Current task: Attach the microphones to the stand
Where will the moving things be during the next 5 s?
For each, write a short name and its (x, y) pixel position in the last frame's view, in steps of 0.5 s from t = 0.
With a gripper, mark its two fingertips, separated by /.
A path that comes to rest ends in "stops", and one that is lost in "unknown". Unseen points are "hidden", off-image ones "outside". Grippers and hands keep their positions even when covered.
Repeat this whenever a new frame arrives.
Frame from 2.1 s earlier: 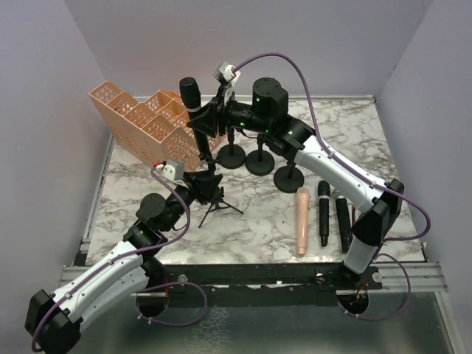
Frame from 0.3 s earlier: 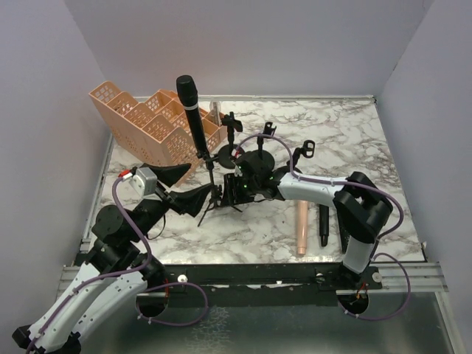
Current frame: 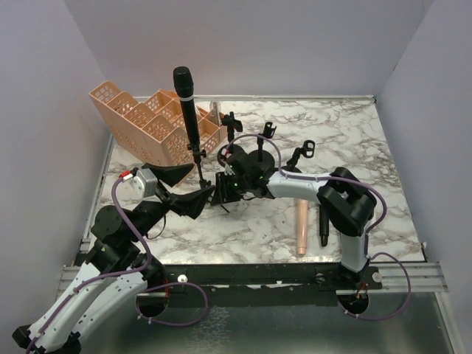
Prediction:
black tripod microphone stand: (204, 184) (191, 178) stops
black round-base microphone stand: (293, 170) (293, 170) (293, 170) (293, 170) (293, 170) (291, 170) (288, 171) (275, 182) (266, 191) (259, 198) (259, 198)
robot's left gripper: (195, 165)/(215, 185) (195, 165)/(215, 185) (196, 161)/(217, 180) (206, 159)/(226, 174) (212, 160)/(231, 174) (215, 159)/(234, 174) (216, 161)/(235, 175) (227, 165)/(244, 178) (237, 176)/(252, 189) stops
robot's right gripper: (211, 204)/(217, 203) (197, 202)/(201, 202) (201, 199)/(213, 197) (247, 153)/(265, 153) (287, 141)/(309, 146) (304, 148)/(327, 155) (297, 144)/(310, 146) (279, 157)/(289, 157) (256, 172)/(275, 167) (290, 156)/(313, 162) (290, 203)/(311, 206)

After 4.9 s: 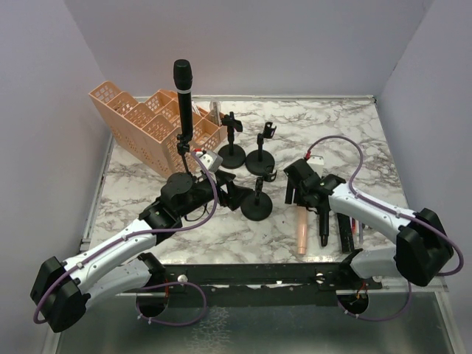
peach microphone: (302, 220) (298, 219) (296, 194) (296, 132) (275, 131) (272, 139) (274, 144) (276, 146) (280, 146) (283, 145) (285, 145)
robot's left gripper: (237, 176)/(253, 189) (237, 177)/(253, 190) (238, 178)/(254, 191) (246, 173)/(261, 185) (254, 171)/(267, 183) (259, 175)/(268, 183) (263, 178)/(266, 181) stops
robot's right gripper: (291, 198)/(312, 202) (290, 211)/(302, 212) (291, 183)/(299, 183) (289, 119)/(298, 117) (267, 122)/(274, 116) (265, 135)/(271, 129) (265, 141)/(272, 134) (267, 143)/(273, 137) (270, 144)/(277, 138) (278, 138)/(284, 136) (276, 141)/(282, 139)

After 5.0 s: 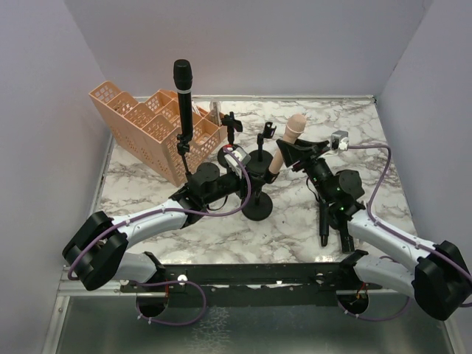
black round-base microphone stand: (259, 198) (259, 198) (259, 198) (259, 198) (259, 198) (259, 198) (259, 198) (259, 198) (259, 198) (255, 195) (240, 186)
peach microphone: (285, 145) (286, 147) (285, 147) (284, 147) (283, 146) (282, 146) (281, 146) (280, 145) (276, 147) (268, 147) (243, 135)
robot's left gripper: (261, 177)/(265, 180) (261, 177)/(265, 180) (261, 177)/(265, 180) (261, 177)/(264, 180) (261, 177)/(264, 180) (260, 176)/(264, 179) (260, 176)/(264, 179) (259, 175)/(263, 178) (260, 175)/(263, 178) (254, 170)/(258, 173) (236, 163)/(240, 165)
robot's right gripper: (277, 141)/(283, 139) (278, 145)/(283, 143) (276, 145)/(281, 143) (274, 146)/(280, 146) (272, 147)/(278, 147) (270, 149)/(276, 149) (270, 151)/(275, 151) (267, 151)/(274, 151) (263, 154)/(272, 151) (264, 164)/(278, 161) (270, 165)/(283, 161)

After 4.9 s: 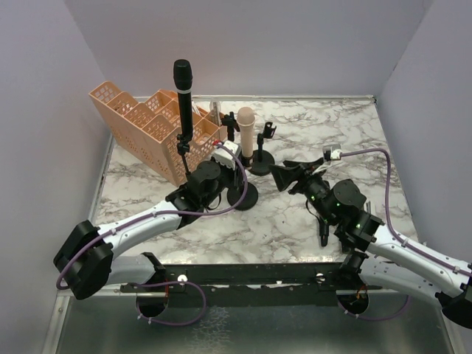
black round-base microphone stand: (243, 187) (229, 184) stops
peach microphone: (246, 135) (232, 135) stops
black round-base microphone stand: (261, 153) (261, 153) (261, 153) (261, 153) (261, 153) (263, 157) (270, 171) (269, 178) (267, 185) stops
robot's left gripper: (239, 164)/(243, 166) (226, 163)/(230, 165) (218, 165)/(231, 169) (213, 158)/(235, 167) (226, 161)/(246, 177) (242, 168)/(257, 184) (248, 172)/(262, 186) (255, 177)/(269, 191) (255, 174)/(270, 187) (262, 150)/(279, 164) (271, 160)/(287, 174)
robot's right gripper: (270, 164)/(283, 161) (269, 166)/(282, 163) (272, 158)/(289, 161) (271, 129)/(288, 135) (260, 126)/(277, 130) (265, 131)/(273, 133) (275, 150)/(284, 152) (278, 163)/(292, 169) (297, 147)/(315, 154) (313, 188)/(331, 195) (313, 202)/(329, 209)

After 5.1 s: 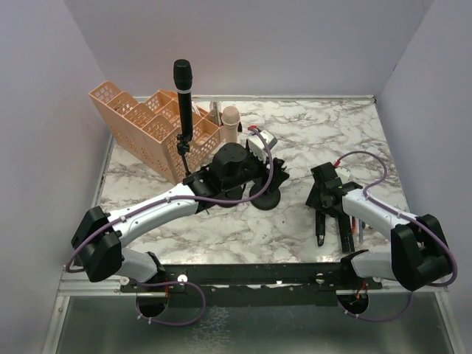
black microphone with white band: (321, 212) (314, 207) (311, 159) (312, 141) (312, 136) (310, 140) (308, 144) (309, 140) (310, 135) (307, 134) (301, 141)
robot's left gripper: (273, 161)/(289, 175) (270, 160)/(287, 174) (263, 167)/(279, 181) (277, 158)/(294, 174) (298, 161)/(307, 170) (299, 167)/(303, 173) (296, 171)/(300, 178) (294, 171)/(298, 178) (271, 163)/(286, 180) (265, 169)/(277, 181) (271, 173)/(275, 176)
robot's right gripper: (311, 204)/(326, 210) (311, 202)/(319, 205) (308, 151)/(315, 154) (311, 130)/(317, 131) (302, 134)/(306, 133) (298, 139)/(301, 138) (293, 147)/(296, 144) (297, 144)/(300, 143) (310, 134)/(316, 133) (301, 126)/(307, 126) (292, 138)/(298, 136)

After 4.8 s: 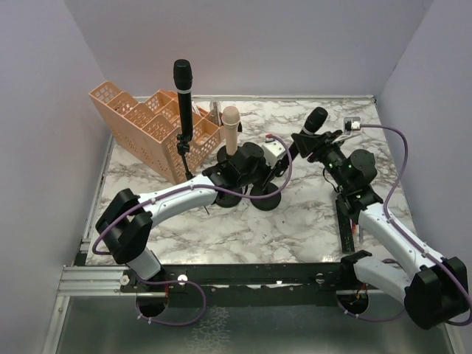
black microphone with white band: (302, 139) (299, 145) (298, 142) (299, 141) (298, 144) (298, 146) (297, 147) (295, 147) (294, 146) (295, 149) (297, 150)
robot's right gripper: (294, 134)/(300, 133) (291, 141)/(297, 139) (288, 137)/(293, 135) (291, 143)/(297, 141) (293, 146)/(299, 145) (291, 147)/(298, 146) (286, 146)/(293, 146) (284, 147)/(291, 148) (283, 148)/(290, 148) (283, 150)/(290, 150) (286, 156)/(297, 157)

